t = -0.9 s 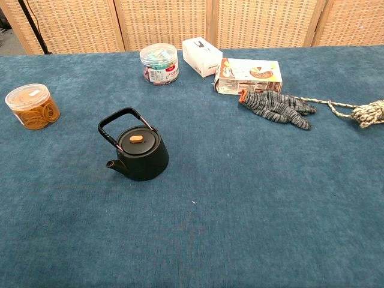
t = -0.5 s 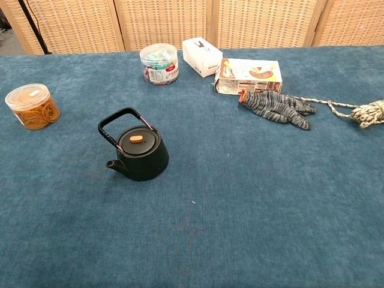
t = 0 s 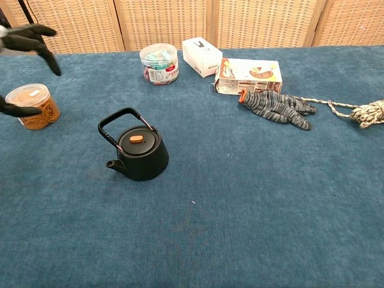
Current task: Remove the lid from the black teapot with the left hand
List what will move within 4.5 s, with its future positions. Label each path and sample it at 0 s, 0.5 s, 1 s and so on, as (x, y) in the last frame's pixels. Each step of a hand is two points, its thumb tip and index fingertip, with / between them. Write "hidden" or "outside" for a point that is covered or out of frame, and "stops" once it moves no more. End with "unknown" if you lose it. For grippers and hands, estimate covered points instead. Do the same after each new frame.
black teapot lid with orange knob: (138, 141) (138, 141) (138, 141) (138, 141) (138, 141) (139, 138) (133, 124) (89, 118) (58, 137) (52, 155)
left robot hand: (41, 112)/(59, 74) (128, 140)/(139, 117) (135, 142)/(143, 122) (133, 141)/(139, 128) (133, 146)/(139, 134) (134, 141)/(140, 131) (127, 125)/(132, 115) (81, 119)/(87, 109) (50, 137)/(55, 128) (42, 163)/(57, 120)

